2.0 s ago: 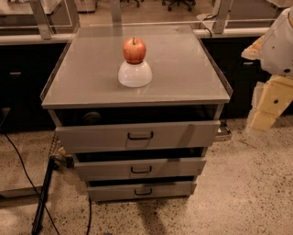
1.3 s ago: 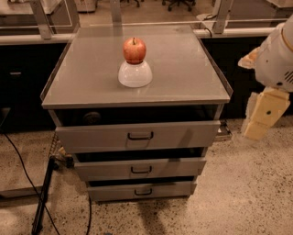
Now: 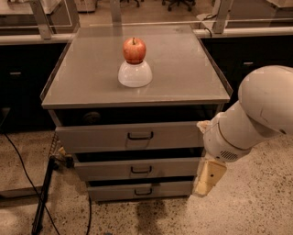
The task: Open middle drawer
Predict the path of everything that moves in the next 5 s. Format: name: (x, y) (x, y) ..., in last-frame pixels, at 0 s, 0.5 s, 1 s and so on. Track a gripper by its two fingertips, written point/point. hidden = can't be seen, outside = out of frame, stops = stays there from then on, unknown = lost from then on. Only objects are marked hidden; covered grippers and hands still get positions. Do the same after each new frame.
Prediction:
robot gripper: (197, 124)/(197, 195) (194, 138)/(193, 205) (187, 155)/(185, 217) (176, 167)/(174, 225) (175, 168)/(172, 226) (174, 169)/(170, 223) (173, 166)/(167, 217) (169, 164)/(163, 213) (168, 162)/(161, 209) (168, 158)/(161, 201) (169, 154)/(163, 196)

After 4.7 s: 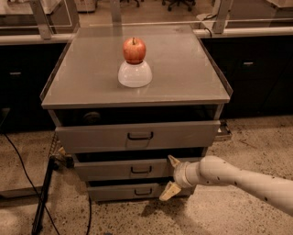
gray drawer with black handle: (140, 167) (140, 167) (140, 167) (140, 167) (140, 167) (140, 171) (140, 173) (141, 174) (141, 175) (141, 176) (141, 178)
black wheeled office chair: (179, 3) (179, 3) (179, 3) (179, 3) (179, 3) (179, 3) (179, 3) (179, 3) (178, 3) (176, 3) (172, 3)
robot gripper: (168, 156)/(161, 199) (170, 153)/(163, 194) (169, 151)/(163, 192) (168, 151)/(163, 192) (168, 152)/(163, 194) (169, 156)/(167, 197) (169, 159)/(170, 200) (170, 162)/(172, 201) (170, 163)/(173, 203) (170, 164)/(174, 204) (171, 167)/(176, 208)

